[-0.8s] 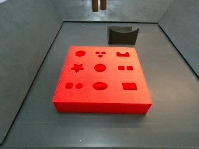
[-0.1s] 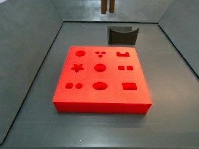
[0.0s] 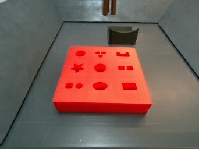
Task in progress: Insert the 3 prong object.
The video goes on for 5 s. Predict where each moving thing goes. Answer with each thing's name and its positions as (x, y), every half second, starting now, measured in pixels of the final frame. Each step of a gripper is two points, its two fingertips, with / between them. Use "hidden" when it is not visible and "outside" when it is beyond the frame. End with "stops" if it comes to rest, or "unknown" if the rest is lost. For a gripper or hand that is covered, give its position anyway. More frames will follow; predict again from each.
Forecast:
brown three-prong peg: (110, 0) (114, 0) (118, 0) (117, 9) (116, 20) (112, 27) (108, 29) (104, 29) (104, 34) (104, 36) (104, 37)
gripper: outside outside outside outside (123, 11)/(110, 12) (119, 19)/(107, 21) (115, 22)/(103, 24) (110, 22)/(99, 24) (110, 29)/(99, 31) (110, 29)/(99, 32) (112, 32)/(101, 34)

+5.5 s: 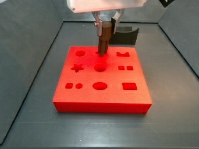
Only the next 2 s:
brown three-prong peg: (104, 38) (103, 38) (100, 38) (102, 41) (100, 48)
gripper: (111, 33)/(100, 34) (109, 32)/(98, 35) (107, 32)/(96, 35) (108, 35)/(97, 37) (105, 43)/(95, 46)

